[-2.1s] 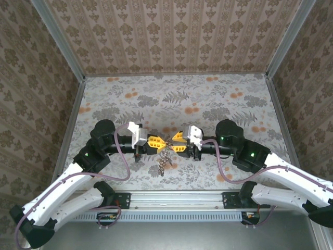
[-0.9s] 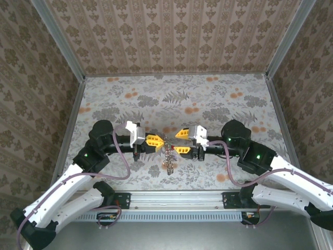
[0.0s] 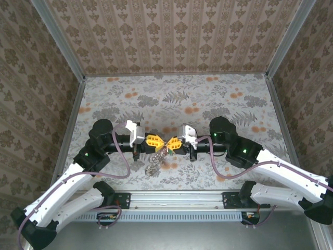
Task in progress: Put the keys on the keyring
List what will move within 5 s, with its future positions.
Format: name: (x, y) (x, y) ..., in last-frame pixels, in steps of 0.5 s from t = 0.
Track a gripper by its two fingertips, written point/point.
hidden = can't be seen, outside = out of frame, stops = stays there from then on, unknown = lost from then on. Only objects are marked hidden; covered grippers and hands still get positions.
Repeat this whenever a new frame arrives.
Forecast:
metal disc with keyrings: (158, 159) (169, 153) (168, 153) (168, 154) (169, 155) (166, 155) (165, 156) (164, 157) (162, 158) (157, 158) (164, 158)
key with red tag: (166, 152) hidden hidden (172, 151) (174, 151) (167, 148) (163, 152) (166, 152) (165, 153) (162, 155) (167, 157)
key with yellow tag: hidden (174, 162) hidden hidden hidden hidden (166, 164) (167, 164) (168, 164) hidden (167, 167)
robot's left gripper: (164, 144)/(164, 144) (165, 140)/(166, 147) (163, 134)/(165, 144) (169, 136)/(170, 145) (170, 143)/(170, 144) (164, 141)/(164, 142) (165, 143)/(165, 144) (164, 146)/(164, 146) stops
robot's right gripper: (167, 146)/(167, 145) (170, 144)/(170, 143) (173, 144)/(173, 144) (172, 145)/(172, 144) (172, 144)/(172, 144) (170, 145)/(171, 142) (173, 148)/(174, 139) (171, 149)/(172, 141) (167, 149)/(167, 149) (163, 149)/(163, 148) (175, 147)/(177, 135)

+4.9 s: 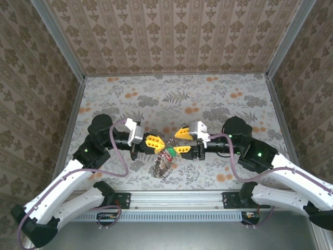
metal disc with keyrings: (164, 158) (160, 159) (163, 158) (162, 157) (165, 155) (170, 150) (170, 150) (169, 152) (169, 154) (170, 156) (166, 158)
key with red tag: (167, 157) (166, 158) (166, 157) (166, 154) (168, 152) (171, 149) (172, 149) (171, 150) (170, 151) (169, 152) (167, 154)
key with yellow tag: (168, 167) (164, 165) (166, 164) (168, 163) (173, 163) (175, 158) (174, 157) (173, 158) (172, 159) (174, 160) (171, 163)
robot's left gripper: (164, 146)/(164, 146) (165, 146)/(165, 146) (166, 144)/(166, 144) (166, 143)/(166, 143) (166, 140)/(166, 142) (164, 134)/(166, 143) (168, 136)/(169, 143) (171, 142)/(171, 144) (167, 145)/(167, 145) stops
robot's right gripper: (174, 148)/(175, 136) (168, 145)/(169, 137) (171, 146)/(172, 137) (167, 146)/(167, 140) (167, 144)/(167, 143) (172, 140)/(172, 140) (172, 145)/(172, 144) (172, 145)/(172, 144) (171, 146)/(172, 141) (170, 145)/(170, 144) (175, 151)/(176, 141)

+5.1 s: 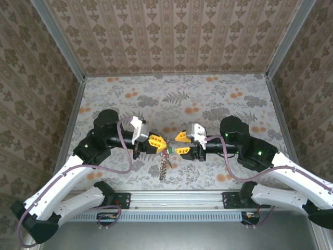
metal disc with keyrings: (165, 159) (165, 158) (169, 158) (166, 159) (166, 159) (168, 160) (169, 157) (171, 153) (170, 156) (168, 156) (169, 154)
key with red tag: (166, 155) (165, 155) (157, 156) (165, 154) (165, 155) (165, 155) (169, 154) (172, 151) stops
robot's left gripper: (166, 146)/(166, 146) (166, 146)/(166, 147) (165, 147)/(165, 147) (165, 146)/(165, 146) (165, 146)/(165, 147) (166, 146)/(166, 146) (166, 146)/(166, 146) (166, 139)/(167, 146) (169, 144)/(169, 144) stops
robot's right gripper: (175, 150)/(176, 140) (169, 148)/(169, 147) (166, 149)/(167, 147) (170, 144)/(171, 136) (166, 146)/(166, 140) (168, 150)/(169, 143) (167, 147)/(167, 147) (171, 144)/(171, 143) stops

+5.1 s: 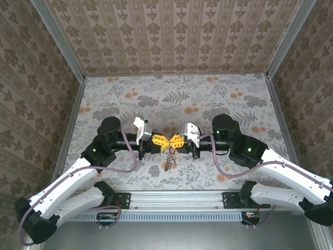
metal disc with keyrings: (170, 153) (171, 154) (172, 155) (170, 158) (167, 159) (164, 157) (166, 153) (161, 142) (177, 144) stops
key with green tag: hidden hidden hidden hidden hidden (172, 152) hidden (159, 133) hidden hidden (169, 128)
key with red tag: (173, 153) hidden hidden hidden (163, 159) (166, 155) (169, 147) (163, 141) (172, 142) hidden (175, 126)
key with yellow tag: (174, 161) hidden hidden hidden (166, 168) (168, 164) (172, 159) (165, 152) (169, 155) (173, 158) (176, 159)
robot's left gripper: (169, 144)/(169, 144) (168, 143)/(168, 143) (168, 139)/(168, 143) (168, 145)/(168, 145) (165, 146)/(165, 147) (167, 145)/(167, 145) (163, 137)/(163, 137) (161, 135)/(161, 135) (170, 130)/(170, 130) (175, 127)/(175, 127) (165, 123)/(172, 128)
robot's right gripper: (170, 145)/(170, 143) (171, 143)/(171, 143) (172, 143)/(172, 143) (171, 144)/(171, 144) (171, 151)/(171, 145) (171, 155)/(170, 148) (174, 146)/(177, 133) (185, 130)/(199, 120) (198, 126)/(217, 118) (204, 124)/(223, 119) (212, 124)/(232, 121)

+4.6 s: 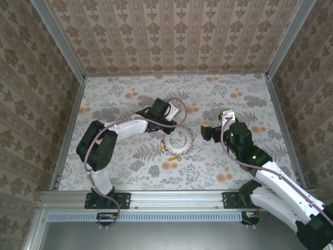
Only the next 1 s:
robot's left gripper: (174, 126)/(174, 127) (157, 121)/(166, 127) (106, 120)/(126, 119)
robot's right gripper: (204, 124)/(223, 119) (215, 122)/(235, 120) (219, 119)/(238, 118)

